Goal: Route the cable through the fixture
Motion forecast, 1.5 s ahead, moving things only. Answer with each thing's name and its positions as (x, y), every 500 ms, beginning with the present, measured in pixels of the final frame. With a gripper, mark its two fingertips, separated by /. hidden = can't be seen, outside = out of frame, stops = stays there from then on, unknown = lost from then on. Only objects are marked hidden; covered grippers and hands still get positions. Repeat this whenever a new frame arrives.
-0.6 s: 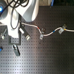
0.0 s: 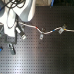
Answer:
robot's right gripper: (19, 24)/(19, 23) (20, 28)/(20, 27) (21, 27)/(21, 26) (19, 26)/(19, 25)

